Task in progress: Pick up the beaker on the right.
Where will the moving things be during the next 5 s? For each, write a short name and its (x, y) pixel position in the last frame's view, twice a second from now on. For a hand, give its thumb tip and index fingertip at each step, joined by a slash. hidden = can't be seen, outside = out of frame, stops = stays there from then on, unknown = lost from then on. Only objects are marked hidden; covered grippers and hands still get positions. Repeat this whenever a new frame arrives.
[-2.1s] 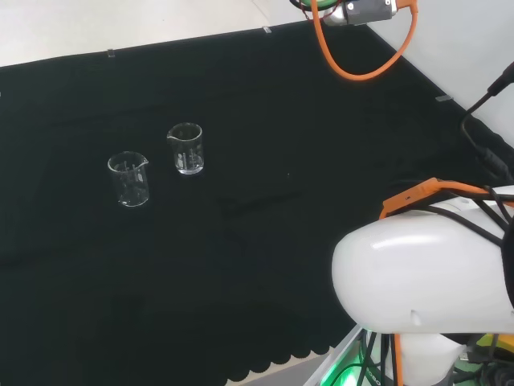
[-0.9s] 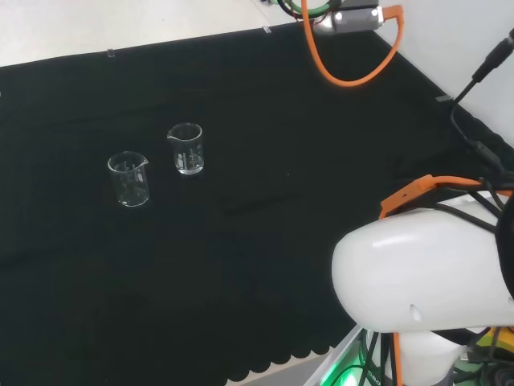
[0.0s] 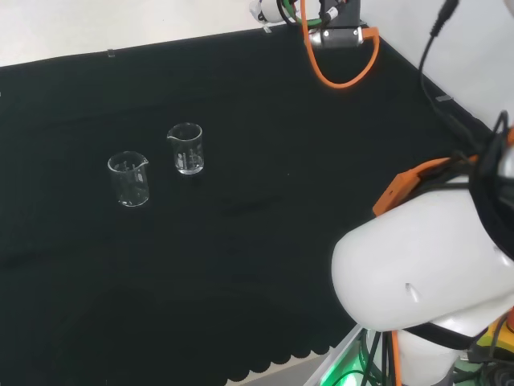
white and black robot hand: (252, 10)/(261, 0) (245, 34)/(254, 8) (238, 53)/(247, 15) (229, 64)/(238, 27) (225, 85)/(231, 51) (221, 99)/(223, 65) (219, 113)/(217, 79) (217, 132)/(212, 94) (214, 146)/(209, 105) (208, 148)/(203, 109) (203, 147)/(199, 108)

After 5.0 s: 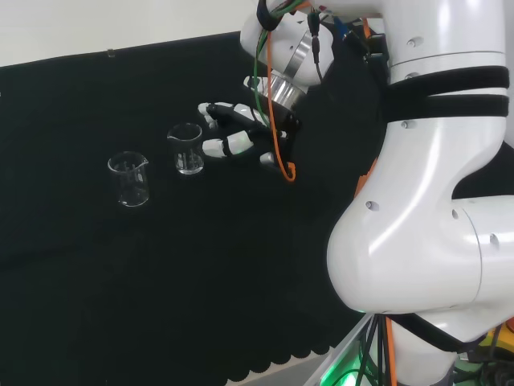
white and black robot hand: (203, 147)/(199, 108) (199, 148)/(195, 109) (194, 150)/(191, 111) (191, 151)/(188, 112) (187, 152)/(185, 113) (184, 154)/(181, 117) (181, 154)/(179, 117) (178, 154)/(176, 118) (176, 154)/(175, 124) (173, 153)/(173, 130) (171, 150)/(172, 131)

